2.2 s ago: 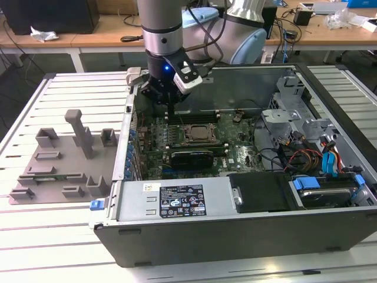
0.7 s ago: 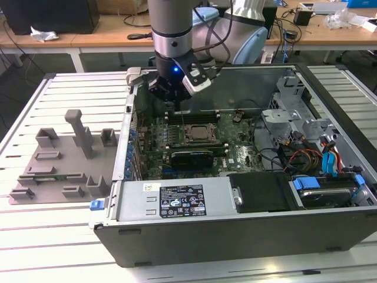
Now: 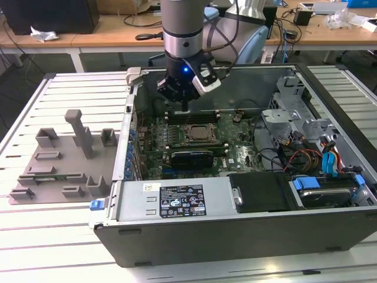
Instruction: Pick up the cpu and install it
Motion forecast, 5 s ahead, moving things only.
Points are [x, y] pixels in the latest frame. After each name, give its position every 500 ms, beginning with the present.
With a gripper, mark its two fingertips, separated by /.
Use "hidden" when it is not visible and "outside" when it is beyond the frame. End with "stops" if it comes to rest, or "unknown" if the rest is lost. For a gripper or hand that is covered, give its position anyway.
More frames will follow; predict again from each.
thin metal CPU socket lever: [187, 116] [193, 119] [196, 120] stops
gripper: [186, 110]/[186, 110] [188, 110]/[188, 110] [189, 111]/[189, 111] [190, 112]/[190, 112] [192, 113]/[192, 113] [194, 114]/[194, 114] [197, 117]/[197, 117] [199, 118]/[199, 118] stops

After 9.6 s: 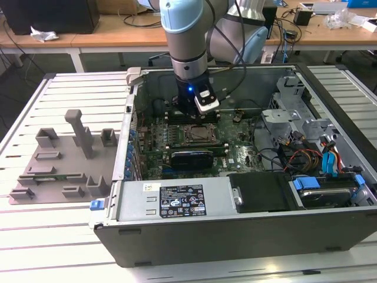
gripper: [200, 124]/[200, 124] [201, 124]/[201, 124] [203, 124]/[203, 124] [204, 124]/[204, 124] [204, 123]/[204, 123] [204, 122]/[204, 122] [205, 120]/[205, 120] [206, 126]/[206, 126] [207, 128]/[206, 128] [203, 128]/[203, 128] [200, 128]/[200, 128]

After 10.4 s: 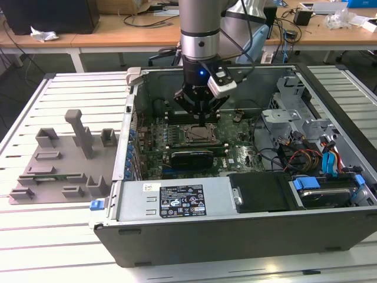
gripper: [203, 126]/[203, 126] [203, 129]/[203, 129] [203, 131]/[203, 131] [204, 132]/[203, 132] [204, 134]/[204, 134] [202, 136]/[202, 136] [201, 137]/[200, 137] [200, 138]/[199, 138] [198, 138]/[197, 139] [194, 139]/[193, 139] [192, 140]/[192, 140]

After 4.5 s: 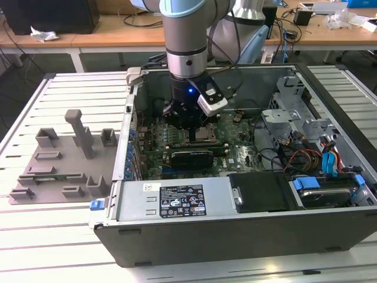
gripper: [194, 139]/[193, 139] [192, 140]/[192, 140] [192, 139]/[191, 139] [192, 140]/[191, 140] [191, 141]/[191, 141] [190, 143]/[190, 143] [189, 143]/[189, 143] stops

